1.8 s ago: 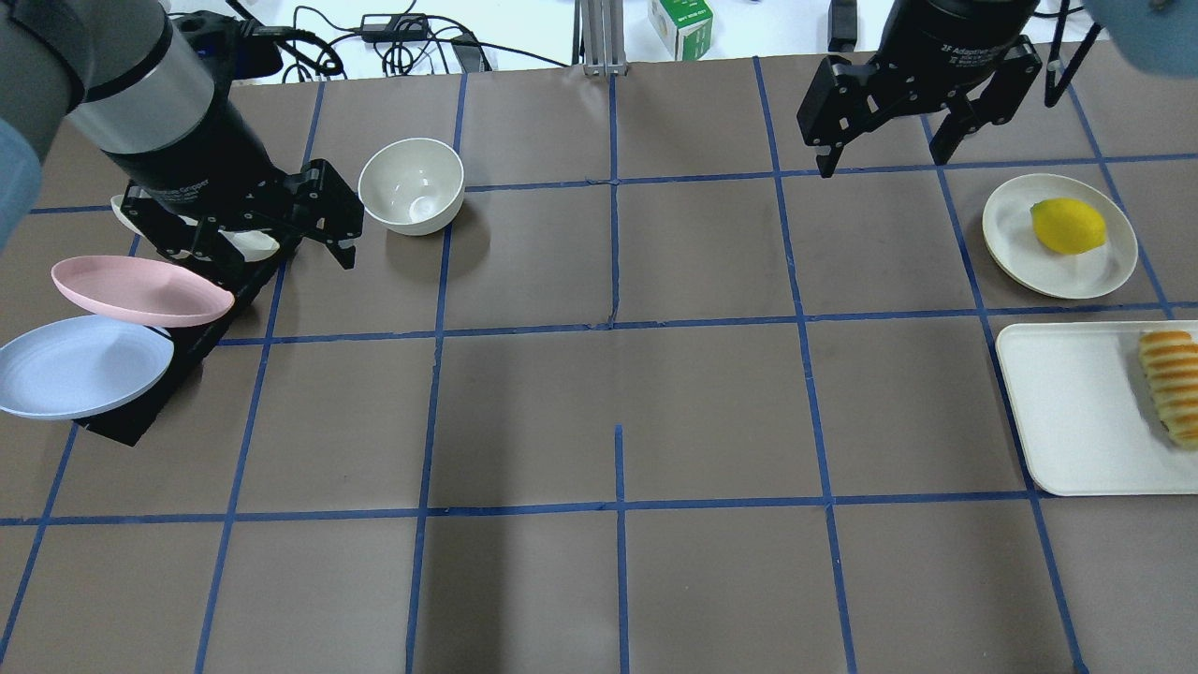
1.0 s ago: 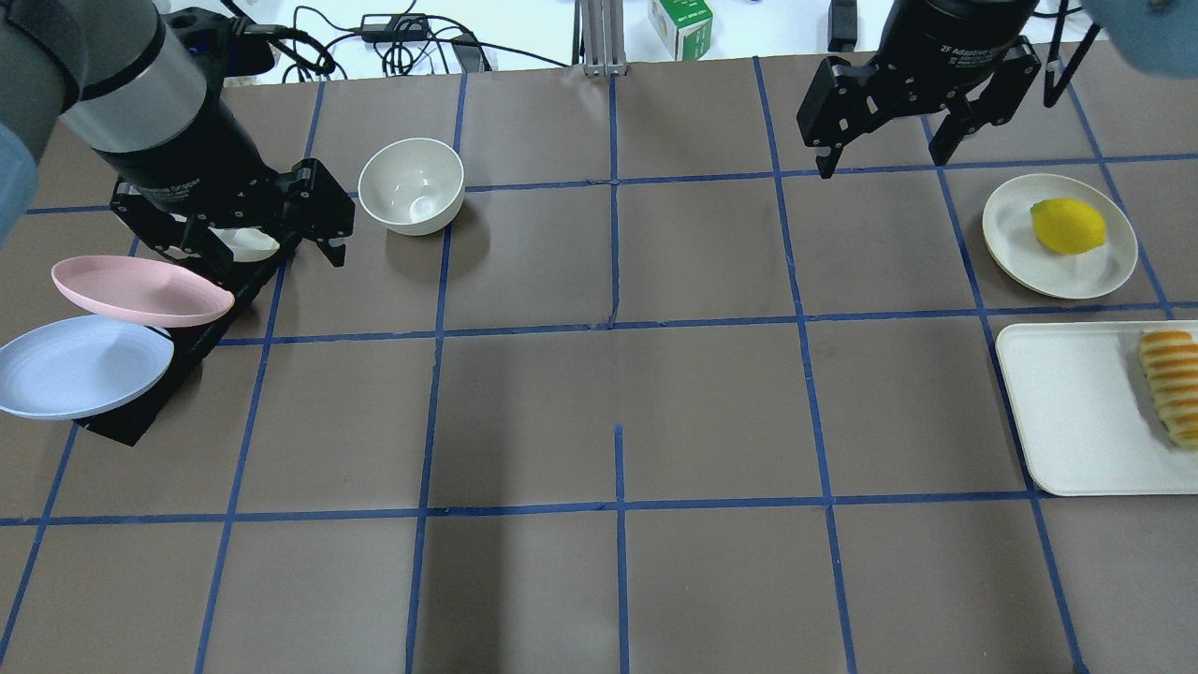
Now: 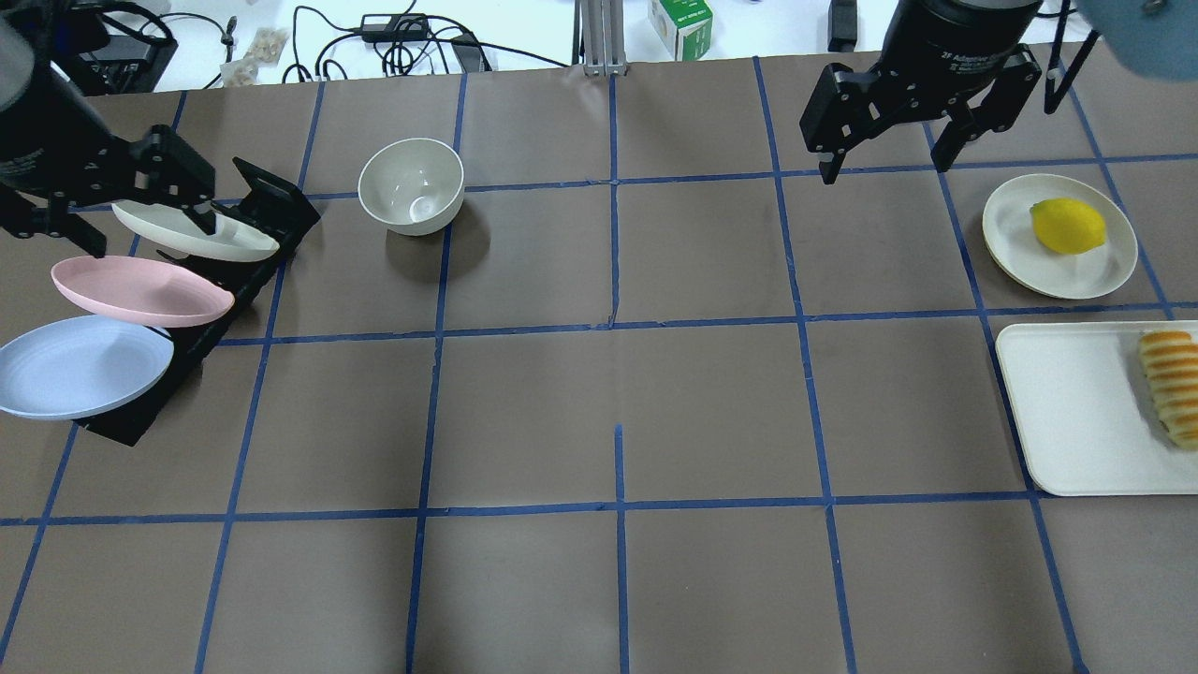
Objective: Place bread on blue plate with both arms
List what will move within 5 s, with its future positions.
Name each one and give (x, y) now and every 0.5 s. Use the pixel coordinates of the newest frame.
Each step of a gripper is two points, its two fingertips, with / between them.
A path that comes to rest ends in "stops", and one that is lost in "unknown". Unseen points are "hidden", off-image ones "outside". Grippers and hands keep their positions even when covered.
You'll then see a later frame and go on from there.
blue plate: (81, 367) (81, 367) (81, 367) (81, 367) (81, 367) (81, 367) (81, 367) (81, 367) (82, 369) (69, 367) (40, 354)
striped bread loaf: (1174, 386) (1174, 386) (1174, 386) (1174, 386) (1174, 386) (1174, 386) (1174, 386) (1174, 385) (1176, 382) (1177, 374) (1173, 360)
robot's left gripper: (107, 249)/(209, 228) outside/(45, 251) outside outside outside/(3, 315) outside/(27, 332) outside/(46, 344) (20, 378)/(57, 355) (35, 372)/(49, 364) (18, 359)/(22, 357) outside
robot's right gripper: (828, 176)/(932, 166) (840, 181)/(943, 172) (922, 220)/(1021, 218) (1063, 301)/(1150, 296) (1153, 384)/outside (1171, 402)/outside (1161, 386)/outside (1156, 382)/outside (1166, 381)/outside (1173, 372)/outside (1170, 359)/(1196, 355)

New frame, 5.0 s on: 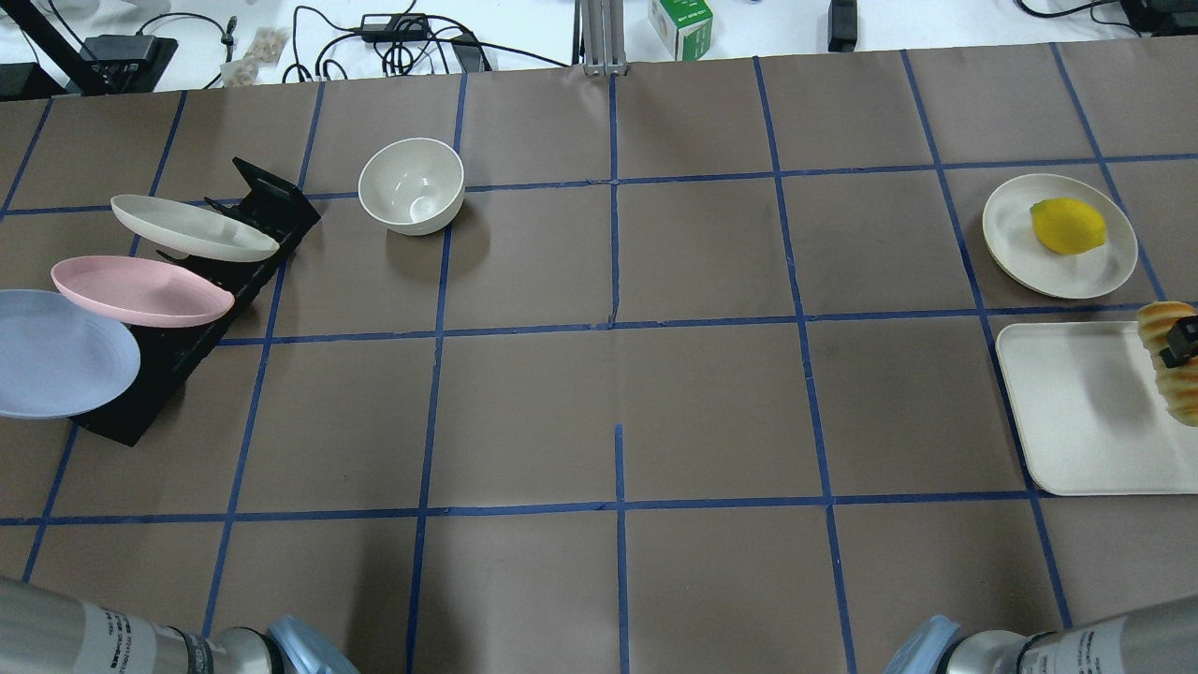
blue plate: (41, 354) (7, 369) (102, 325) (213, 273) (335, 229) (488, 237) (579, 264) (620, 285) (628, 294) (635, 301) (635, 301)
striped bread loaf: (1174, 361) (1162, 339) (1092, 307) (1014, 274) (941, 244) (892, 240) (851, 253) (782, 277) (730, 279) (685, 282) (674, 292)
robot's left gripper: outside outside outside (71, 263)/(73, 261) (282, 219)/(284, 218) (468, 236)/(470, 234) (544, 260)/(546, 259) (572, 277)/(574, 276) (572, 287)/(579, 282) (523, 282)/(558, 259) (420, 248)/(480, 221)
robot's right gripper: (1170, 359)/(1196, 356) (1152, 336)/(1181, 332) (1085, 309)/(1116, 306) (998, 278)/(1030, 275) (924, 233)/(957, 231) (858, 228)/(892, 225) (835, 237)/(868, 235) (762, 260)/(793, 260) (712, 263)/(743, 265) (670, 266)/(698, 269) (651, 280)/(682, 285)

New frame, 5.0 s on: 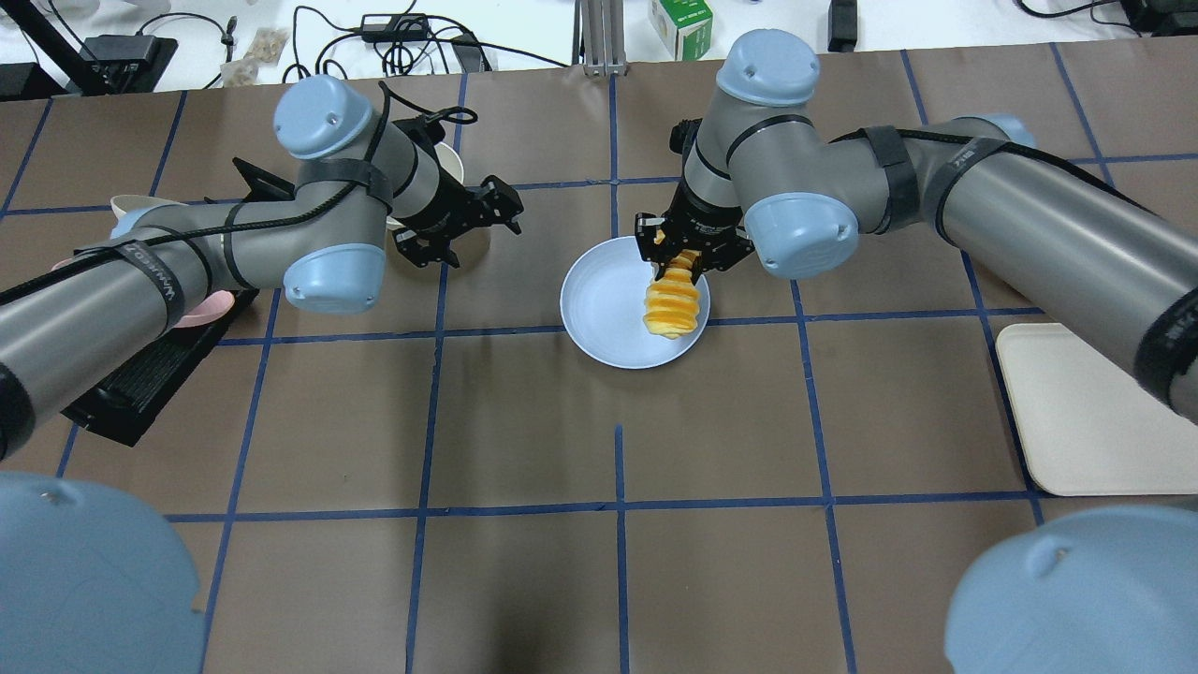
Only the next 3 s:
robot's left gripper: (425, 249)/(485, 221) (325, 223)/(400, 202) (259, 213)/(349, 203) (243, 244)/(340, 234) (230, 256)/(328, 246) stops
robot's right gripper: (652, 280)/(683, 284) (629, 278)/(696, 286) (685, 220)/(760, 223) (791, 186)/(883, 182) (799, 196)/(898, 188) (789, 198)/(885, 189) (788, 197)/(884, 189)

